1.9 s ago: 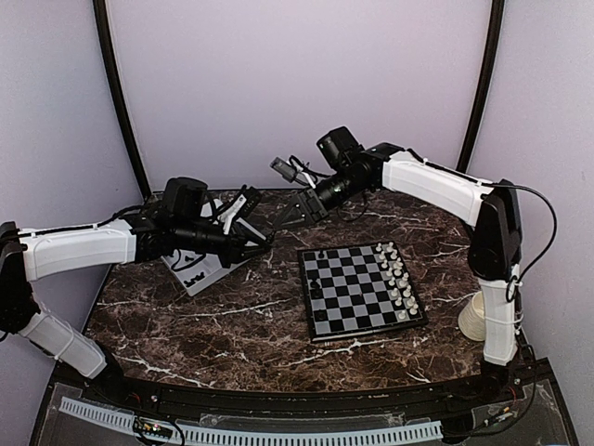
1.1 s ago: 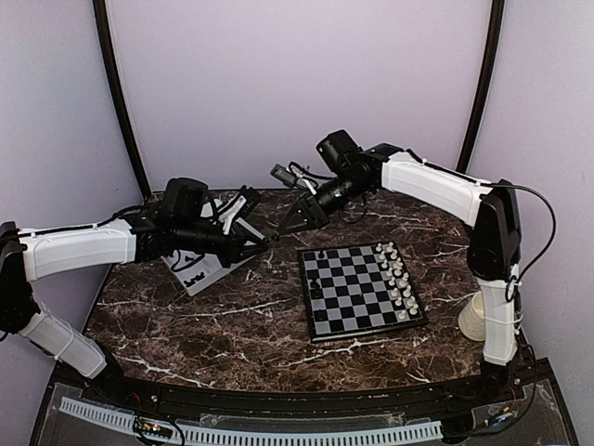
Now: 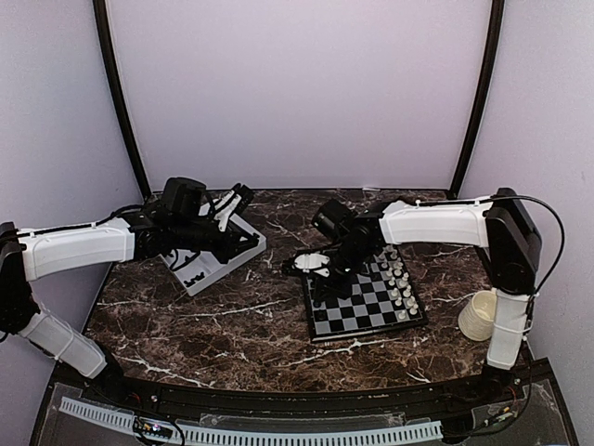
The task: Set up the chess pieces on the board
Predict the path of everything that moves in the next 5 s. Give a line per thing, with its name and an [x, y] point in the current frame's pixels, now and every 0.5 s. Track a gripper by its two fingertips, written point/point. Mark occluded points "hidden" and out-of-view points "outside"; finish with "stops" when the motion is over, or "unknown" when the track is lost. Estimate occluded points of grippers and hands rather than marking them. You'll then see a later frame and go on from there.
left gripper: [259, 238]/[258, 243] [259, 238]/[258, 243] [259, 238]/[258, 244] [262, 242]/[261, 248] [282, 258]/[280, 265] [288, 269]/[285, 277] [284, 274]/[280, 283] [277, 281]/[272, 288] [282, 270]/[279, 276] [276, 225]/[275, 229] [297, 217]/[296, 221]
right gripper: [316, 295]/[321, 297] [316, 297]/[321, 299] [316, 296]/[321, 298] [314, 280]/[322, 283] [303, 256]/[310, 259] [302, 271]/[309, 273] [304, 281]/[312, 284] [308, 291]/[316, 293] [307, 265]/[315, 267] [312, 239]/[316, 243] [306, 234]/[311, 239]

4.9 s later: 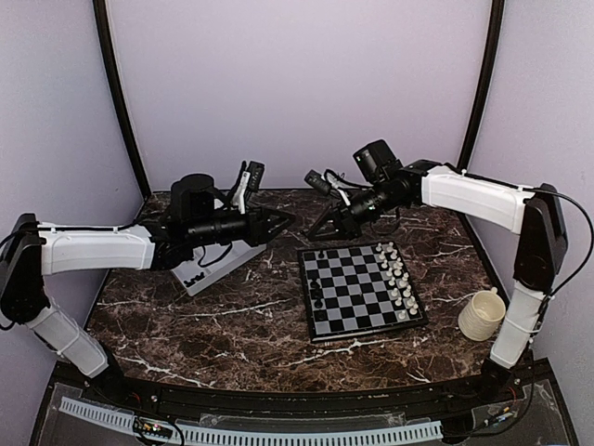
left gripper: [295, 216]/[294, 220] [303, 219]/[302, 223] [305, 225]/[304, 228] [309, 227]/[308, 229] [314, 222]/[313, 225] [328, 242]/[324, 247] [320, 259]/[316, 262] [316, 266]/[312, 268] [316, 268]/[311, 269] [316, 266]/[311, 267] [318, 258]/[311, 259]
right gripper: [306, 234]/[311, 239] [306, 232]/[310, 238] [307, 230]/[310, 236] [309, 228]/[312, 233] [330, 221]/[332, 226] [391, 227]/[394, 232] stops

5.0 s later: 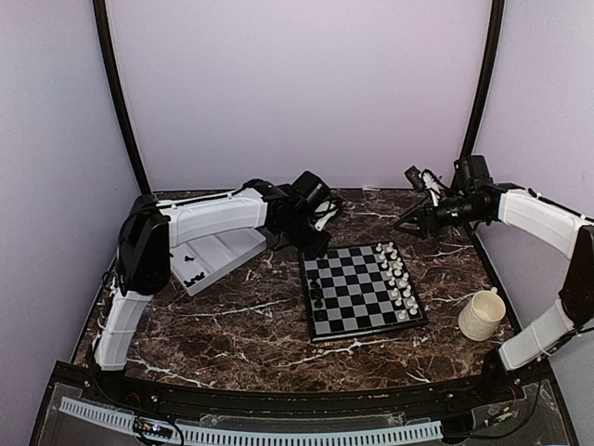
black chess pawn: [188, 258] [188, 258] [188, 258] [188, 258] [188, 258] hidden hidden hidden hidden hidden [297, 238]
left gripper: [318, 257]/[311, 258] [208, 239]/[201, 241] [183, 245]/[177, 246] [186, 255]/[179, 258] [191, 258]/[184, 261] [193, 260]/[187, 262] [192, 262]/[188, 264] [197, 262]/[193, 264] [230, 252]/[228, 255] [264, 243]/[262, 246] [294, 236]/[293, 240]
right gripper: [393, 225]/[396, 230] [398, 194]/[402, 199] [400, 197]/[403, 202] [399, 202]/[402, 207] [399, 205]/[402, 210] [399, 206]/[402, 211] [399, 207]/[402, 211] [395, 208]/[398, 213] [363, 214]/[366, 222] [331, 220]/[335, 230] [303, 224]/[306, 240]

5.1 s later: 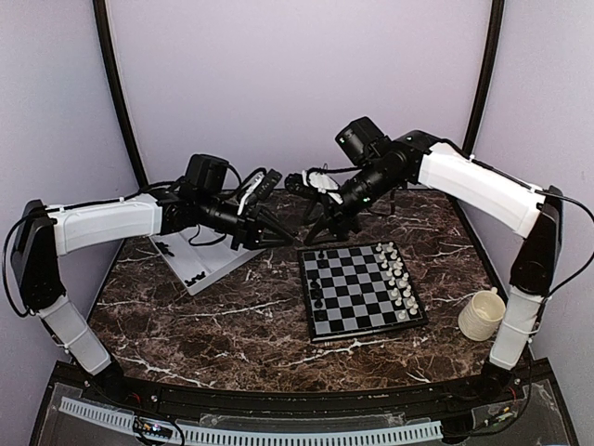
black chess pawn: [296, 241] [300, 251] [301, 253] [301, 255] [302, 257] [307, 262] [324, 273] stops
left gripper: [294, 239]/[293, 242] [298, 250]/[297, 254] [299, 251]/[298, 255] [298, 250]/[297, 255] [298, 248]/[295, 255] [288, 237]/[285, 244] [253, 200]/[251, 206] [250, 199]/[247, 205] [251, 203]/[248, 209] [253, 206]/[250, 212] [253, 209]/[251, 215]
right gripper: [303, 223]/[305, 243] [300, 231]/[303, 249] [298, 238]/[302, 253] [299, 244]/[303, 255] [301, 251]/[304, 257] [306, 259]/[309, 262] [322, 269]/[327, 270] stops

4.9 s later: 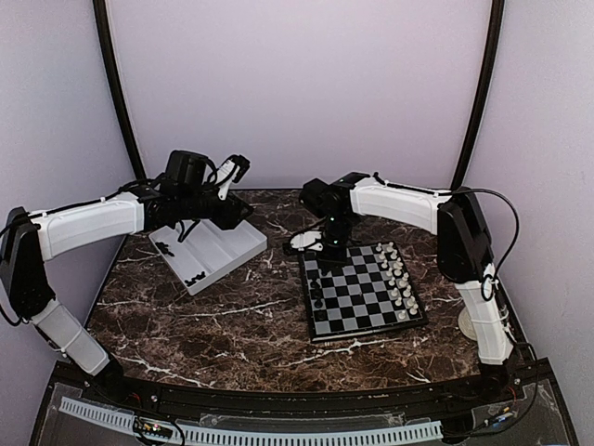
left gripper: [253, 209]/[251, 215] [254, 211]/[251, 216] [251, 212]/[248, 218] [231, 212]/[226, 218] [210, 219]/[204, 224] [188, 237]/[180, 241] [172, 250]/[164, 252] [169, 252]/[161, 255] stops
right gripper: [322, 269]/[328, 269] [322, 268]/[328, 269] [323, 265]/[331, 267] [334, 251]/[342, 253] [343, 241]/[351, 243] [348, 240]/[355, 242] [351, 239]/[358, 242] [350, 240]/[357, 243] stops

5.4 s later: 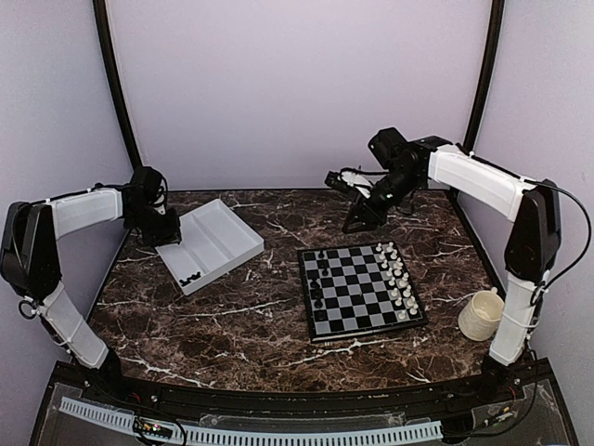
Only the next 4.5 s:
black chess piece: hidden [280, 226] [285, 230] [290, 234] [292, 231] [298, 230] [305, 244] [307, 249] [308, 251] [309, 253]
left gripper: [160, 244]/[154, 245] [240, 234]/[237, 238] [282, 234]/[280, 239] [286, 239]/[284, 244] [286, 238]/[283, 245] [276, 232]/[272, 240] [249, 216]/[246, 223] stops
right gripper: [343, 230]/[348, 233] [326, 218]/[330, 223] [306, 218]/[310, 223] [291, 225]/[295, 230] [292, 223]/[295, 227] [297, 224]/[300, 227] [302, 240]/[307, 242] [304, 244]/[309, 246] [305, 247]/[310, 249] [306, 249]/[311, 251]

